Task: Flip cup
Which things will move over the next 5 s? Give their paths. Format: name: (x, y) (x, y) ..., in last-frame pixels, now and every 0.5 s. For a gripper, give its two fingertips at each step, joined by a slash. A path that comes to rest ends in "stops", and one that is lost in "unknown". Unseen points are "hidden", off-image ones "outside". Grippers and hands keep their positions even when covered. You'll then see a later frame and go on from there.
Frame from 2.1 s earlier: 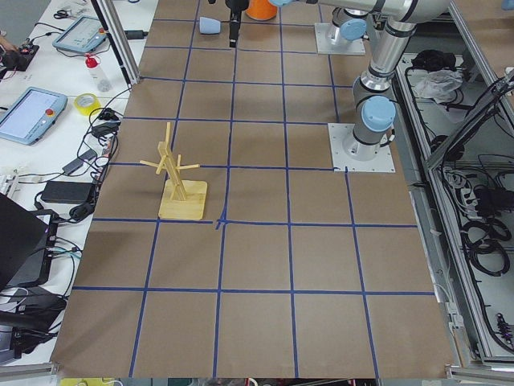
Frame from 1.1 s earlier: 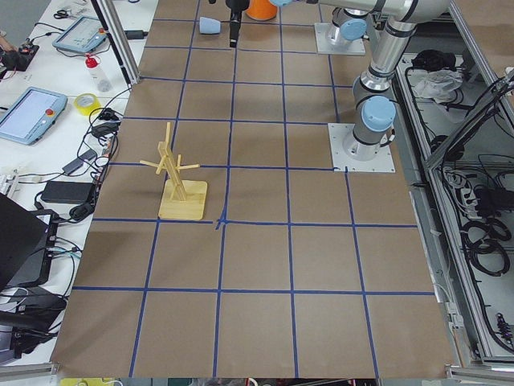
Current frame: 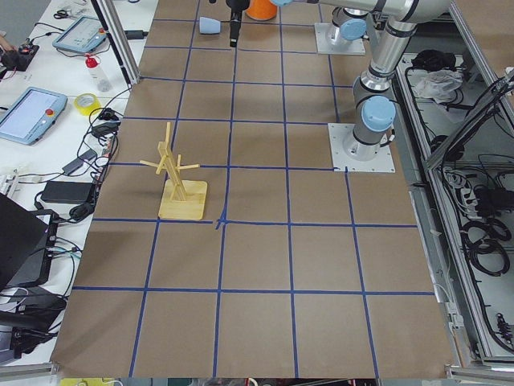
light blue cup: (210, 26) (210, 26) (210, 26) (210, 26) (210, 26) (210, 26) (210, 26) (208, 29) (204, 36) (200, 44) (205, 60)
robot's right gripper: outside outside outside (218, 7)/outside (210, 20)/(211, 10) (210, 31)/(211, 21) (208, 35)/(209, 25) (207, 35)/(207, 26) (203, 36)/(203, 27) (201, 51)/(195, 41) (207, 69)/(193, 61)

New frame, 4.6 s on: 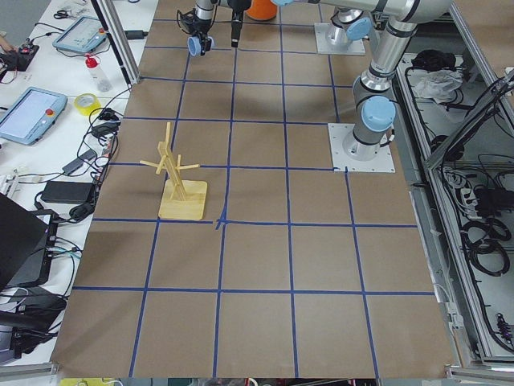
light blue cup: (200, 45) (206, 62) (211, 78) (214, 83) (217, 89) stops
robot's left gripper: (234, 47)/(236, 31) (235, 47)/(236, 31) (235, 47)/(236, 31) (235, 47)/(236, 31) (235, 47)/(237, 31) (236, 47)/(237, 31) (236, 47)/(237, 31) (230, 54)/(231, 36) (216, 74)/(217, 54) (214, 94)/(214, 74) (217, 97)/(216, 78)
robot's right gripper: (201, 54)/(195, 44) (208, 71)/(194, 63) (217, 85)/(202, 82) (223, 95)/(208, 93) (225, 97)/(210, 96) (227, 96)/(209, 95) (224, 90)/(206, 87) (217, 60)/(200, 50) (217, 20)/(208, 9) outside outside

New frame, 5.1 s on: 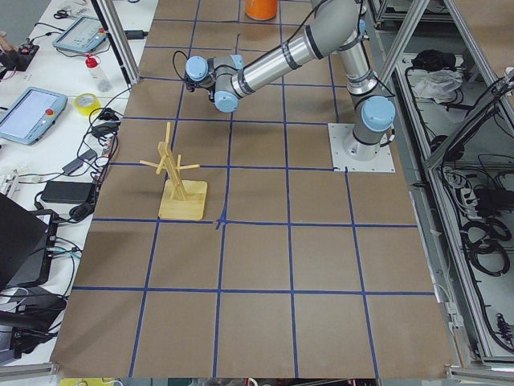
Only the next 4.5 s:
light blue cup: (215, 91) hidden hidden hidden (191, 103) (192, 116) (193, 129) stops
robot's left gripper: (218, 95)/(217, 77) (215, 74)/(215, 71) (212, 70)/(212, 69) (197, 83)/(197, 82) (189, 95)/(189, 95) (193, 110)/(194, 109) (198, 121)/(198, 120) (194, 120)/(198, 112) (194, 91)/(203, 78) (217, 59)/(223, 45)

